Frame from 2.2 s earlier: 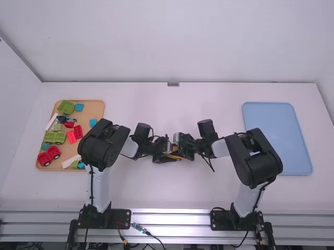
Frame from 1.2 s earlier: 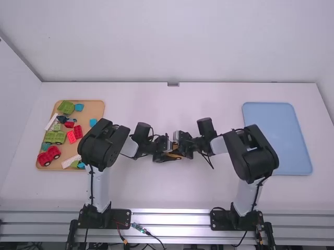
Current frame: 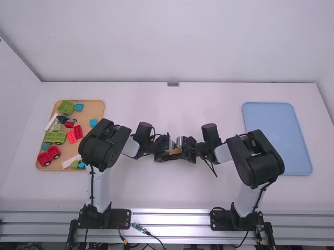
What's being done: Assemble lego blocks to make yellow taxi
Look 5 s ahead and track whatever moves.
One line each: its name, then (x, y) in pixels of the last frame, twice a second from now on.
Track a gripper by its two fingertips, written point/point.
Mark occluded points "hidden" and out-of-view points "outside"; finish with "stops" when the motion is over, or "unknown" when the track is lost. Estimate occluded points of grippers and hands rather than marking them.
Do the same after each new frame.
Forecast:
yellow lego brick: (177, 150) (178, 149) (179, 148) (180, 147) (179, 146) stops
robot's right gripper: (173, 154)/(174, 149) (172, 155)/(173, 150) (172, 155)/(172, 149) (177, 149)/(178, 144) (175, 150)/(176, 144) (173, 147)/(174, 141) (174, 145)/(175, 139) (174, 145)/(174, 139) (174, 146)/(174, 141) stops

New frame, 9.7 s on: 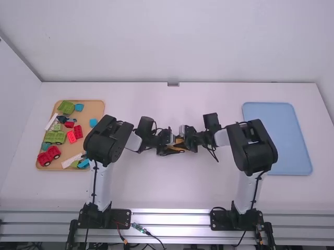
robot's left gripper: (179, 139)/(179, 151) (179, 139)/(179, 150) (179, 139)/(179, 150) (179, 139)/(179, 150) (180, 140)/(180, 151) (180, 140)/(180, 151) (179, 139)/(179, 150) (179, 140)/(179, 151) (178, 137)/(179, 155) (172, 133)/(172, 153) (153, 123)/(156, 142)
robot's right gripper: (174, 145)/(174, 140) (174, 145)/(174, 139) (174, 145)/(174, 139) (174, 145)/(174, 139) (176, 147)/(176, 140) (177, 150)/(177, 139) (178, 150)/(178, 135) (186, 144)/(189, 125) (188, 148)/(192, 129) (180, 155)/(183, 137) (172, 154)/(175, 135)

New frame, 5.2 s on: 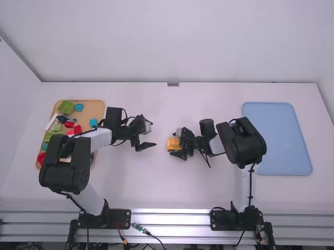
yellow lego car base: (176, 146) (175, 144) (194, 129) (240, 124) (262, 128) (260, 137) (260, 142) (261, 143) (261, 143) hidden hidden
yellow lego brick: (177, 141) (176, 139) (195, 125) (241, 120) (264, 125) (263, 130) hidden hidden hidden hidden hidden
robot's left gripper: (153, 124)/(156, 144) (153, 124)/(156, 144) (153, 123)/(156, 143) (153, 122)/(156, 141) (152, 121)/(156, 141) (152, 121)/(156, 141) (149, 114)/(157, 131) (134, 107)/(151, 116) (113, 105)/(133, 108) (104, 122)/(119, 123) (109, 144)/(115, 144)
robot's right gripper: (170, 152)/(173, 135) (171, 147)/(172, 137) (187, 133)/(192, 124) (233, 123)/(243, 117) (255, 129)/(266, 127) (253, 134)/(271, 133) (251, 125)/(272, 123) (238, 104)/(261, 104) (227, 97)/(248, 97) (234, 98)/(250, 98) (239, 117)/(247, 117)

